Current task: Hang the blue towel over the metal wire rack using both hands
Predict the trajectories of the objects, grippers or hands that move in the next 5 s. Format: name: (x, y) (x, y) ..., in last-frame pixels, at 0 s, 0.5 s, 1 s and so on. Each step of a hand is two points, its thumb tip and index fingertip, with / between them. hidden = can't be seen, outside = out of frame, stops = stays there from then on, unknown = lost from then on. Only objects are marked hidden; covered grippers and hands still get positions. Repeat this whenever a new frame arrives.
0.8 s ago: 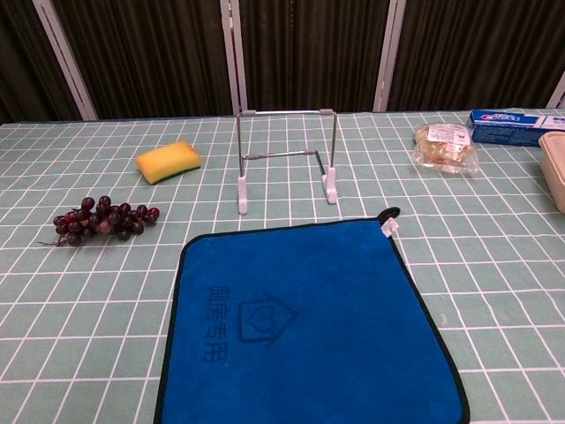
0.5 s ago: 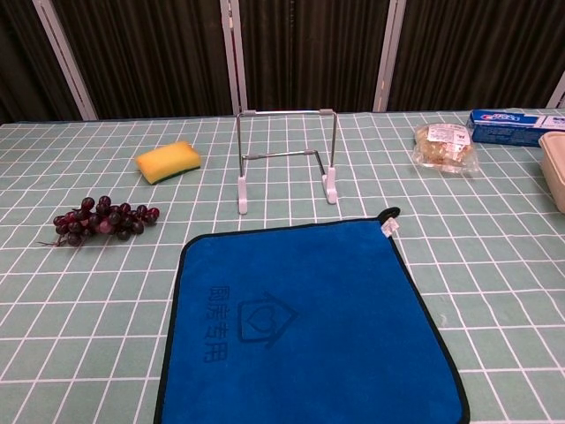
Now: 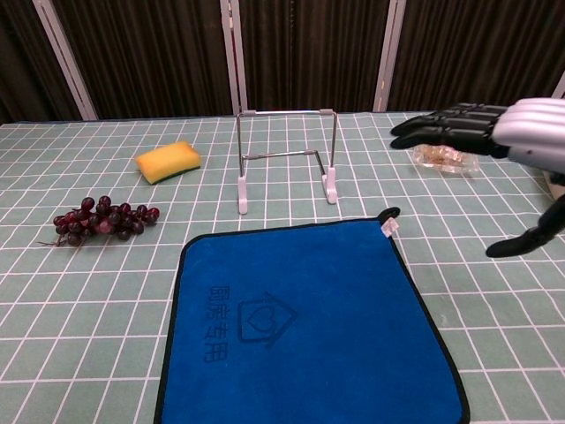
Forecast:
left robot hand: outside outside outside outside outside outside (47, 312)/(106, 236) (133, 335)/(185, 270) (174, 342)/(224, 282) (186, 340)/(232, 285) (199, 334)/(237, 293)
right robot hand: (487, 253)/(392, 145) (454, 281)/(369, 221) (431, 305)/(353, 272) (417, 310)/(346, 279) (385, 284)/(371, 290) (382, 267)/(370, 278) (377, 253)/(367, 269) (371, 248)/(362, 265) (369, 247)/(359, 265) (370, 250)/(359, 267) (375, 249)/(365, 267)

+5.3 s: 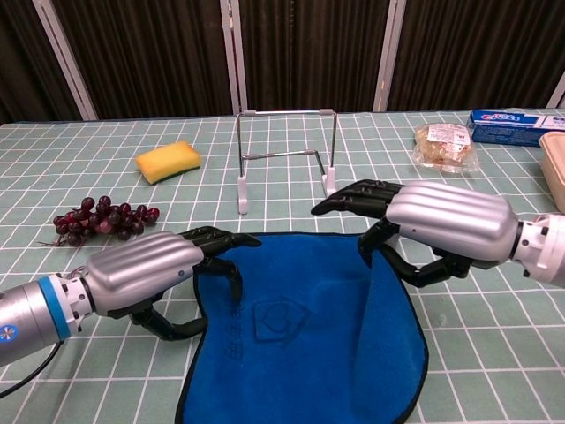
blue towel: (304, 329) (313, 328) (319, 290) (309, 170) (283, 87) (284, 72) (293, 93) (299, 116) (298, 126) (292, 131) (286, 144)
left robot hand: (206, 324)/(237, 299) (214, 314)/(230, 314) (209, 269)/(224, 265) (187, 140)/(201, 131) (180, 37)/(192, 25) (182, 36)/(192, 24) (194, 69)/(201, 56) (203, 96)/(210, 84) (202, 108)/(209, 96) (196, 118)/(204, 92) (177, 142)/(187, 58)
right robot hand: (380, 247)/(370, 266) (392, 242)/(382, 261) (408, 194)/(394, 210) (419, 64)/(399, 65) (399, 9)/(387, 0) (401, 13)/(388, 0) (402, 44)/(389, 24) (402, 68)/(389, 48) (398, 77)/(385, 58) (391, 82)/(377, 55) (393, 91)/(376, 28)

